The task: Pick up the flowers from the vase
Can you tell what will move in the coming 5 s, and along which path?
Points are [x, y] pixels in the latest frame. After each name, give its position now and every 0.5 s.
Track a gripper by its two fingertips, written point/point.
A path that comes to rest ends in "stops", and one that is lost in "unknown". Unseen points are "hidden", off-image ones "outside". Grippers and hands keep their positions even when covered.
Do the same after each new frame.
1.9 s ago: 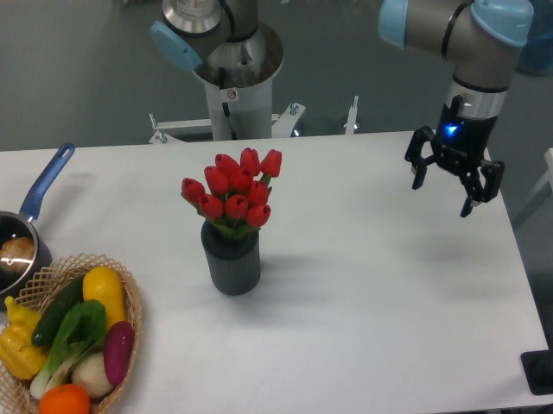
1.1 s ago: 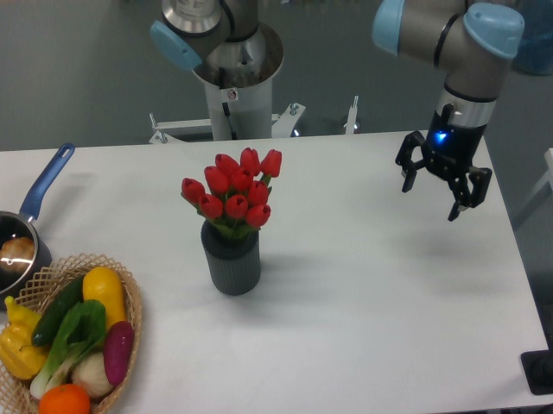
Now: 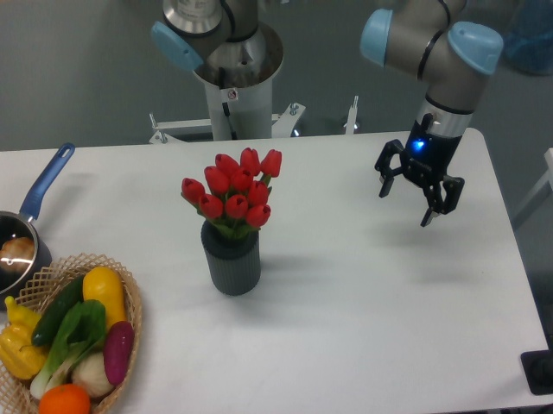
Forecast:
gripper: [421, 224]/[383, 198] [382, 223]/[350, 193] [347, 217]/[317, 186] [320, 222]/[290, 189] [285, 228]/[258, 191] [277, 230]/[249, 193] [267, 226]/[240, 189] [265, 228]/[242, 191] [262, 230]/[238, 193] [253, 233]/[229, 195] [250, 240]/[225, 201]

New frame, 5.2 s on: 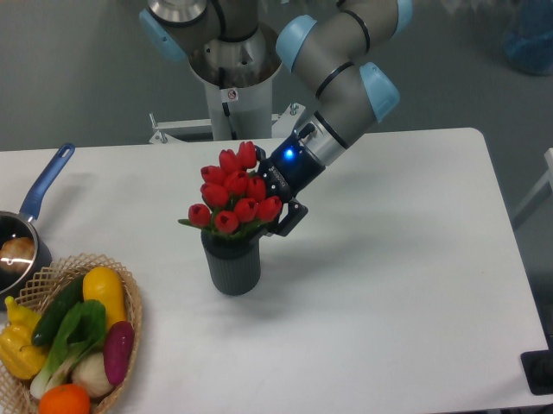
red tulip bouquet: [234, 202] [230, 202] [218, 199] [217, 200] [219, 203] [215, 204] [213, 204] [219, 198] [224, 191] [230, 183] [235, 174]
gripper: [250, 240]/[224, 201] [240, 240]/[214, 200] [228, 238]/[204, 200] [227, 235]/[207, 206] [230, 237]/[209, 207] [226, 235]/[209, 211] [227, 232]/[210, 211] [230, 229]/[214, 209] [233, 221]/[215, 201] [237, 216]/[216, 196] [243, 207]/[222, 187]

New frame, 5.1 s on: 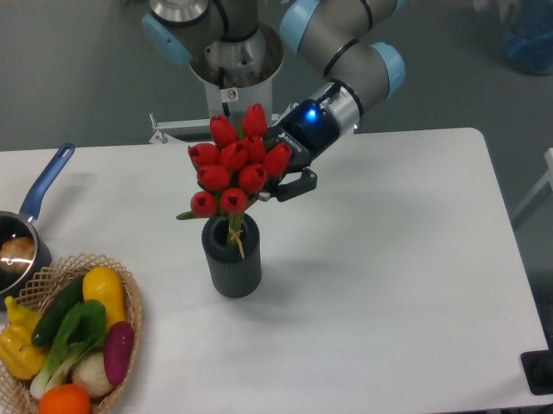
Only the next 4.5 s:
red tulip bouquet: [237, 173] [242, 160] [246, 144] [269, 127] [297, 133] [325, 140] [353, 147] [362, 170] [371, 174] [379, 173]
gripper: [245, 205]/[223, 185] [251, 193]/[228, 172] [247, 177]/[223, 155] [271, 165]/[245, 143] [295, 155]/[267, 134] [319, 158]/[290, 137] [352, 185]/[322, 165] [364, 210]/[335, 191] [371, 211]/[342, 193] [383, 207]/[354, 190]

